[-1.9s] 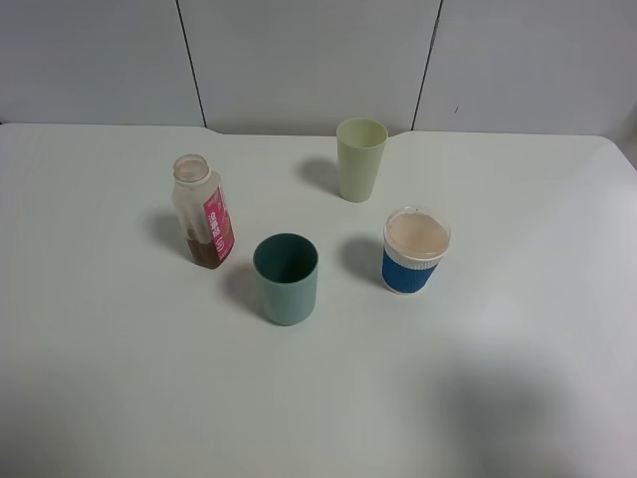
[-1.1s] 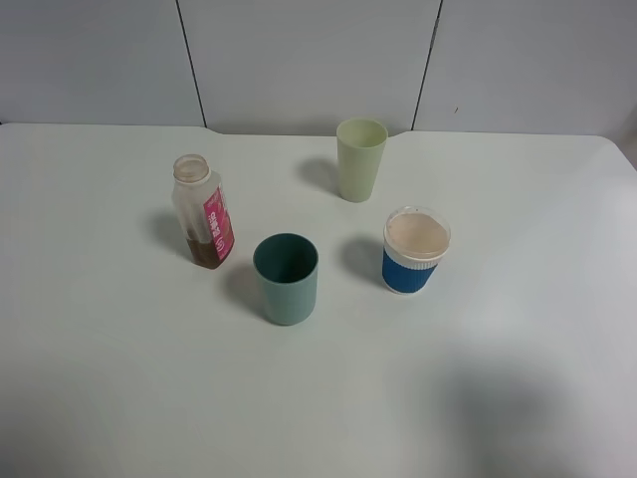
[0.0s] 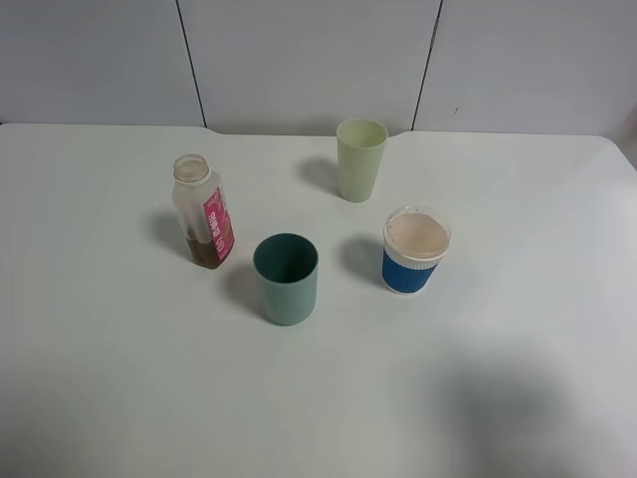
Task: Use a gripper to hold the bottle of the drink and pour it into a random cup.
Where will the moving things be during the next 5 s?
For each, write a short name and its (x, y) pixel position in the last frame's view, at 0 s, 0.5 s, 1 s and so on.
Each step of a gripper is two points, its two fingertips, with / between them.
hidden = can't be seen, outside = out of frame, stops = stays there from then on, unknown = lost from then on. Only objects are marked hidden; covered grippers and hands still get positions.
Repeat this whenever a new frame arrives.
black robot gripper: outside outside outside outside outside outside (31, 259)/(32, 238) (66, 269)/(69, 249) (116, 263)/(119, 244) (163, 257)/(158, 232) (204, 252)/(188, 222)

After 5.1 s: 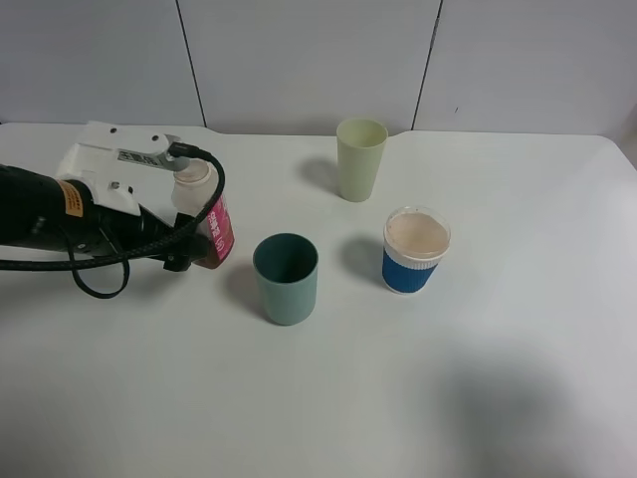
clear drink bottle with pink label: (203, 213) (203, 213) (203, 213) (202, 212) (201, 211) (199, 209) (190, 191) (181, 171) (172, 153) (161, 141) (169, 133)
black robot gripper: (209, 251)/(192, 221) (236, 246)/(213, 215) (248, 239)/(218, 209) (243, 234)/(216, 207) (237, 236)/(210, 206) (230, 237)/(204, 205) (215, 221)/(191, 190) (200, 205)/(177, 175) (185, 189)/(163, 160) (169, 176)/(149, 142) (173, 167)/(150, 126)

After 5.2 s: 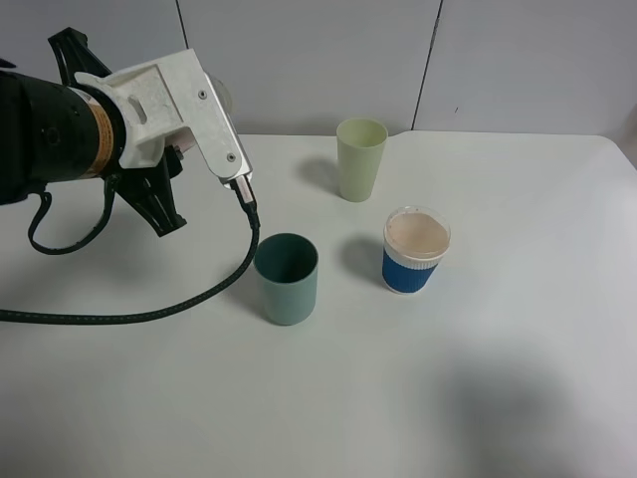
clear drink bottle with pink label: (179, 131) (202, 157) (214, 169) (222, 183) (219, 193) (215, 188) (214, 190) (209, 185) (211, 182) (217, 184) (224, 188)
black robot gripper: (182, 164)/(156, 119) (205, 193)/(182, 127) (214, 204)/(195, 135) (219, 214)/(208, 150) (214, 220)/(214, 165) (209, 217)/(211, 164) (207, 218)/(210, 166) (203, 213)/(206, 160) (204, 209)/(209, 158) (209, 212)/(216, 161) (214, 214)/(224, 165)

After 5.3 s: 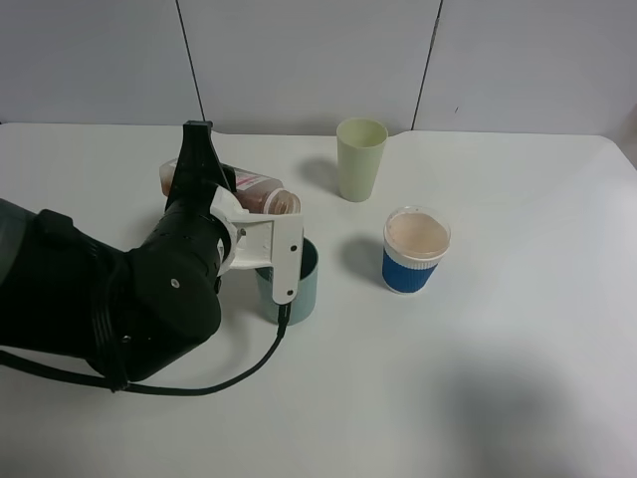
clear drink bottle with pink label: (228, 190) (225, 186) (222, 182) (219, 178) (217, 176) (216, 175) (216, 175) (213, 175) (205, 179) stops
black robot gripper: (218, 216)/(229, 167) (214, 212)/(226, 164) (211, 208)/(224, 160) (208, 204)/(222, 157) (206, 202)/(221, 156) (205, 201)/(220, 156) (205, 201)/(222, 156) (202, 201)/(219, 156) (192, 205)/(212, 162) stops

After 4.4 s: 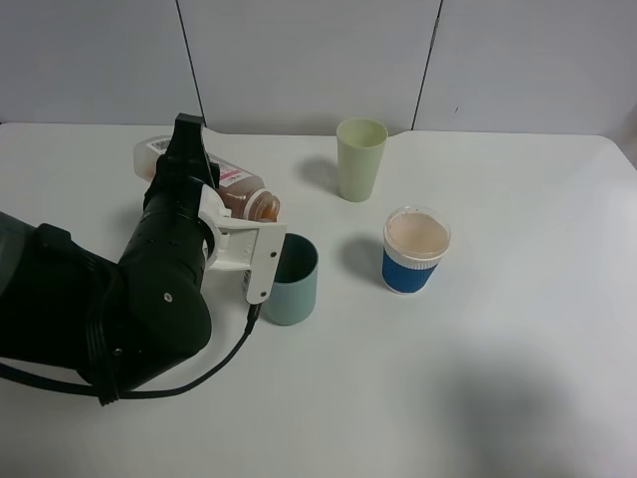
black robot gripper: (192, 205)/(214, 163) (191, 205)/(214, 164) (190, 205)/(216, 164) (190, 205)/(217, 164) (189, 204)/(217, 164) (190, 204)/(218, 165) (191, 204)/(220, 165) (192, 204)/(223, 166) (192, 205)/(225, 168) (191, 205)/(227, 170) (190, 205)/(228, 172)

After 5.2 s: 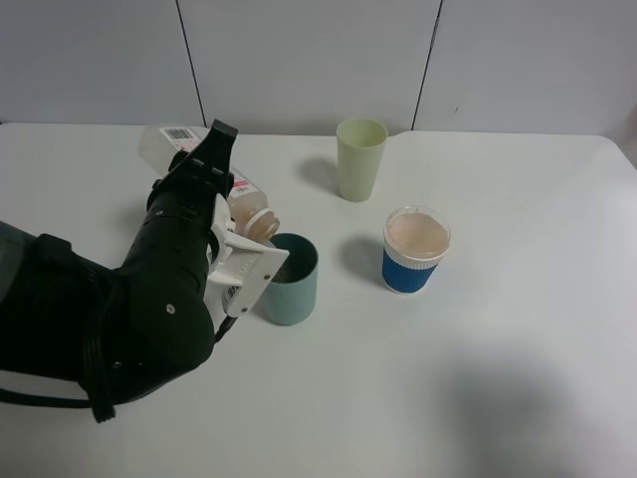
clear drink bottle with pink label: (207, 181) (216, 177) (248, 161) (261, 141) (239, 110) (185, 87) (160, 75) (135, 123) (152, 179) (164, 198) (172, 203)
black robot gripper: (189, 205)/(229, 173) (199, 201)/(232, 165) (234, 187)/(246, 137) (259, 172)/(250, 122) (258, 143)/(226, 106) (213, 108)/(184, 79) (189, 94)/(161, 67) (161, 143)/(137, 115) (174, 198)/(153, 169) (185, 219)/(164, 188) (190, 224)/(170, 193)

